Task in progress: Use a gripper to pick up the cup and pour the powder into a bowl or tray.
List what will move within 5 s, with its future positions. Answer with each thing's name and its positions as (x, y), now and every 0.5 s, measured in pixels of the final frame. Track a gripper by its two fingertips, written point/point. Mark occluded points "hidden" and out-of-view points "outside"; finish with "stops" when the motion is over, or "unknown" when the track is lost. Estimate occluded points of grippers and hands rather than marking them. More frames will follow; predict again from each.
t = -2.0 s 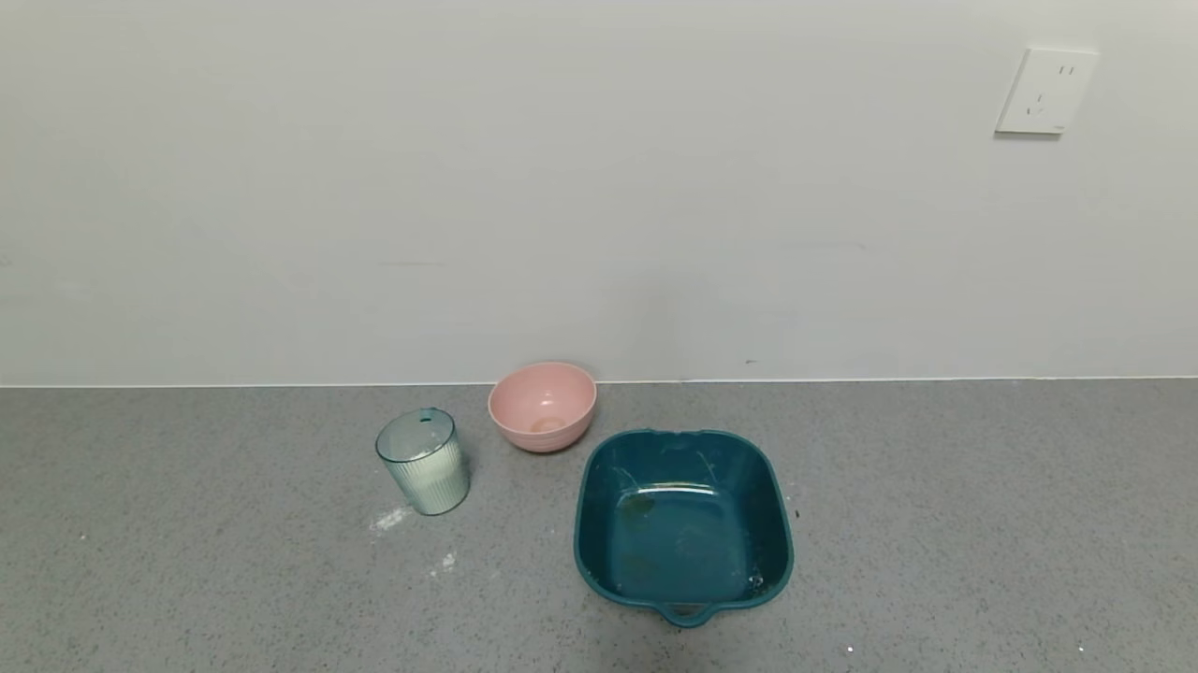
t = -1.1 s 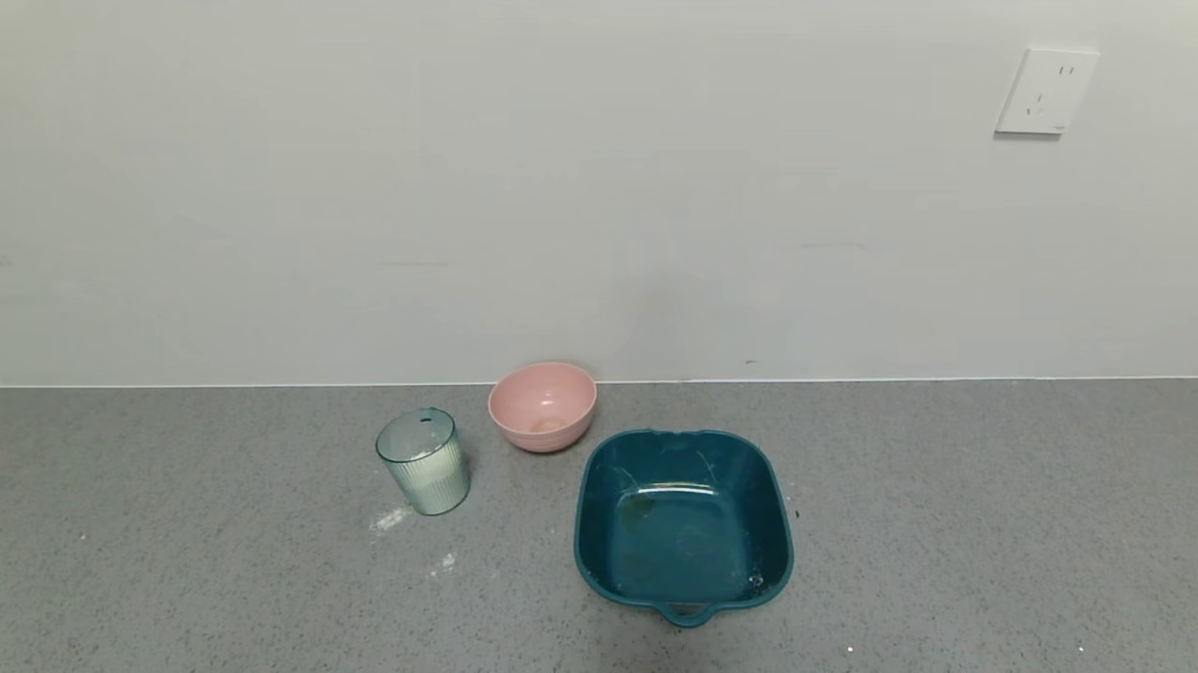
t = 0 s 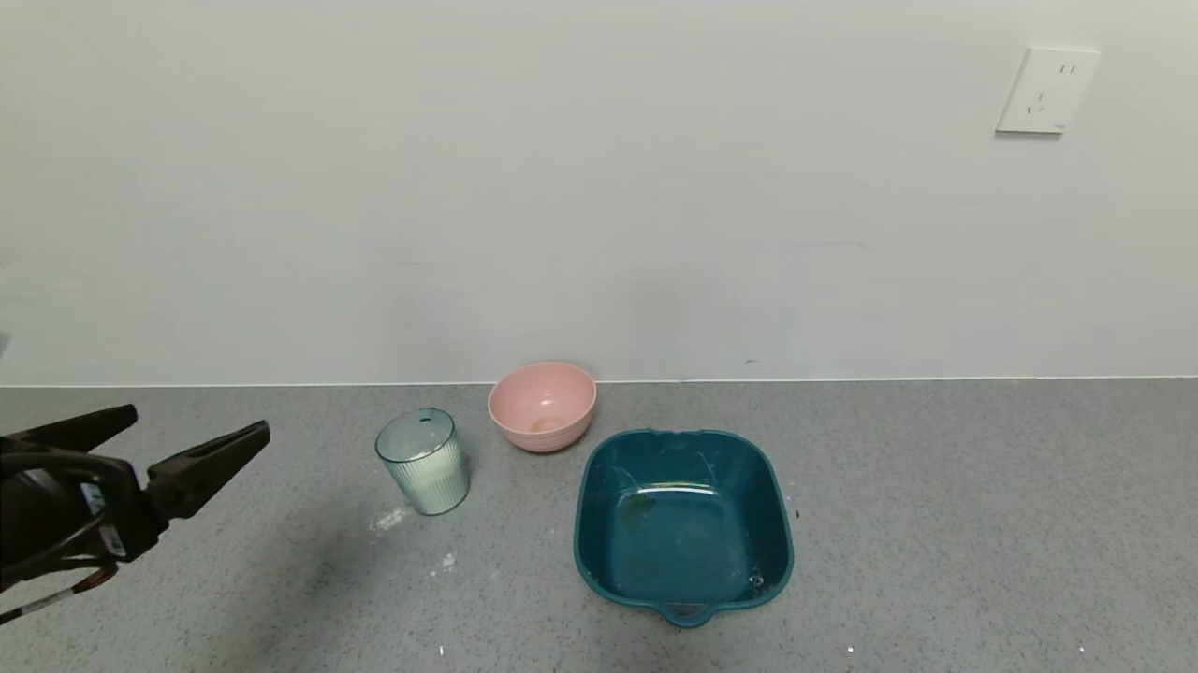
translucent ribbed teal cup: (423, 462) (423, 462) (423, 462) (423, 462) (423, 462) (423, 462) (423, 462) (423, 462) (424, 461) (431, 452) (447, 428)
white powder: (431, 475) (431, 475) (431, 475) (431, 475) (431, 475) (431, 475) (431, 475) (431, 475) (431, 474) (435, 465) (450, 443)
robot's left gripper: (138, 409)/(267, 421) (255, 420)/(359, 433) (308, 448)/(399, 460) (331, 460)/(417, 472) (353, 465)/(434, 477) (373, 460)/(450, 470) (383, 471)/(458, 481) (390, 470)/(462, 480) (403, 472)/(455, 480) (399, 468)/(452, 477) (401, 447)/(455, 459)

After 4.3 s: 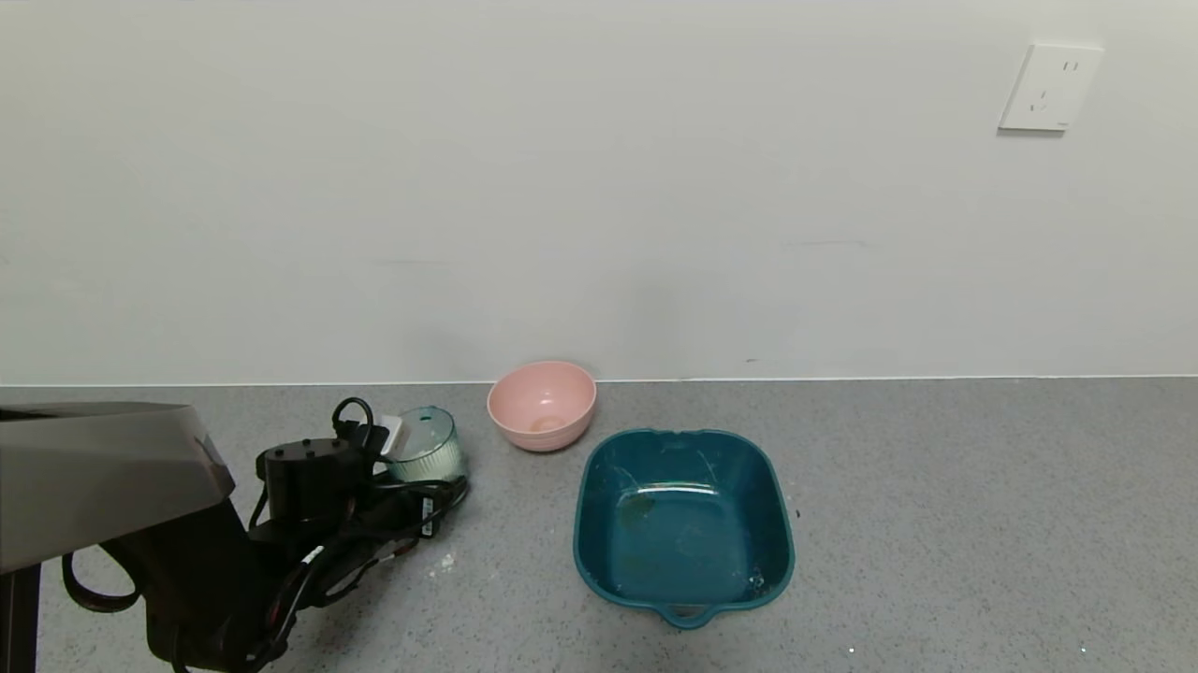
translucent ribbed teal cup: (425, 460) (442, 436) (458, 412) (481, 391) (526, 384) (547, 377) (559, 381) (577, 389) (590, 400) (596, 413) (595, 419)
white powder: (431, 473) (445, 450) (460, 428) (480, 408) (520, 400) (535, 386) (550, 390) (572, 401) (599, 420) (644, 523) (663, 557)
robot's left gripper: (402, 473)/(454, 480) (396, 454)/(449, 466) (415, 422)/(471, 439) (448, 399)/(502, 426) (483, 382)/(530, 424) (503, 355)/(533, 409) (513, 344)/(518, 405) (548, 344)/(537, 405) (566, 345)/(538, 402) (575, 358)/(543, 413) (580, 364)/(539, 414)

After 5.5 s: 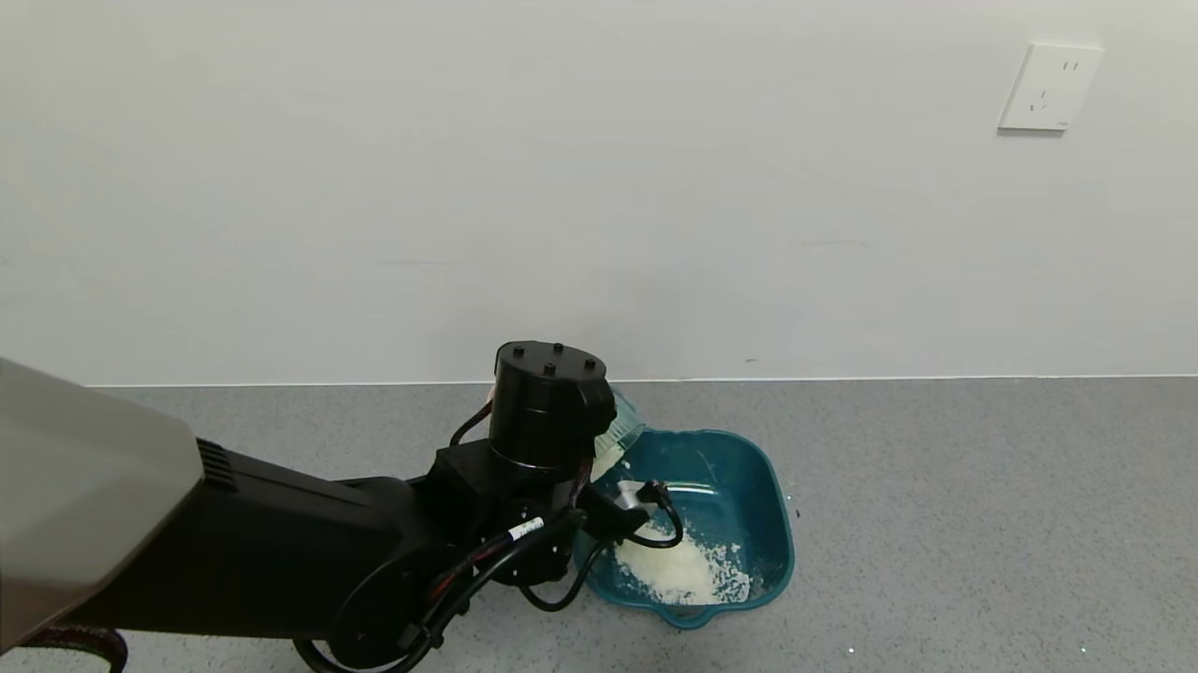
translucent ribbed teal cup: (592, 424) (600, 416) (608, 407) (613, 396) (603, 376) (570, 352) (508, 337) (446, 346) (401, 396) (402, 428) (409, 452)
robot's left gripper: (578, 369)/(533, 417) (577, 363)/(535, 413) (568, 353)/(548, 414) (558, 361)/(567, 425) (544, 359)/(579, 416) (515, 349)/(575, 389) (465, 339)/(541, 356) (398, 377)/(476, 382) (348, 436)/(422, 433) (364, 454)/(432, 449) (379, 474)/(443, 469)

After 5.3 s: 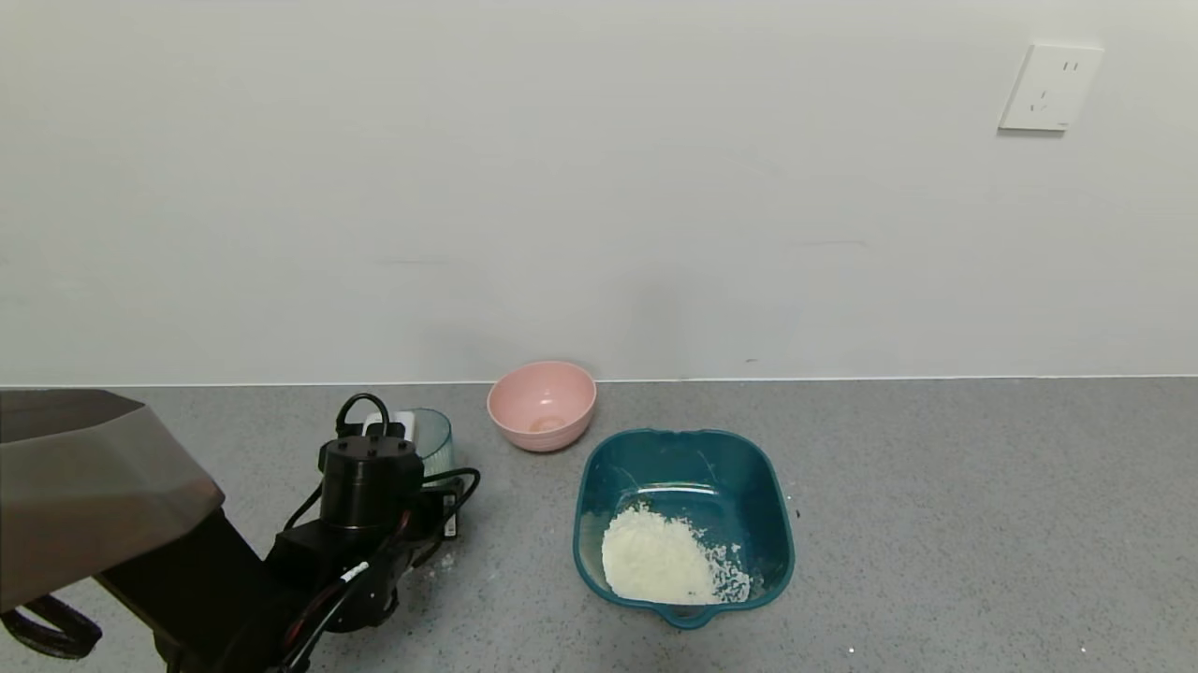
robot's left gripper: (384, 486)/(447, 482) (388, 496)/(450, 493) (386, 492)/(455, 488) (382, 495)/(461, 491) (367, 487)/(455, 484) (316, 482)/(420, 482) (254, 495)/(374, 494) (140, 538)/(288, 540) (7, 606)/(179, 607) outside outside

